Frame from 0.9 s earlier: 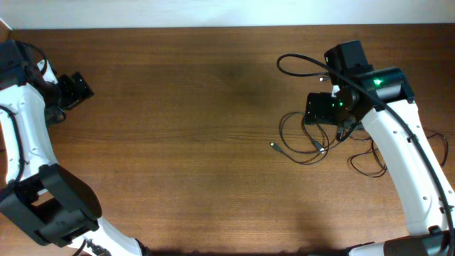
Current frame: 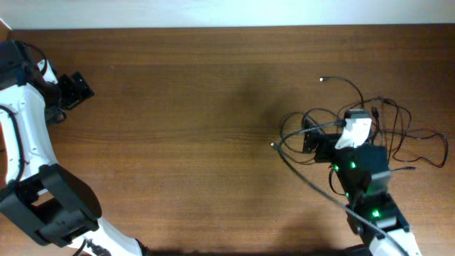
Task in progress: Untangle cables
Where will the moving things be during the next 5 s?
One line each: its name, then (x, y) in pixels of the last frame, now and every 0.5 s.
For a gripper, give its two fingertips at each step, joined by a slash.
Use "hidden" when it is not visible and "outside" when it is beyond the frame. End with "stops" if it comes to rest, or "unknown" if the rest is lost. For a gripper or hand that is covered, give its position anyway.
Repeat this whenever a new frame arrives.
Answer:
robot's left gripper: (61, 113)/(91, 93) (61, 113)/(91, 92) (61, 113)/(91, 92) (61, 113)/(91, 92) (61, 113)/(92, 92) (128, 97)/(168, 92) (154, 188)/(188, 187) (155, 116)/(191, 118) (150, 148)/(184, 152) (140, 156)/(176, 160) (139, 155)/(176, 160)
robot's right gripper: (308, 120)/(344, 119) (313, 150)/(350, 143) (317, 157)/(353, 153) stops

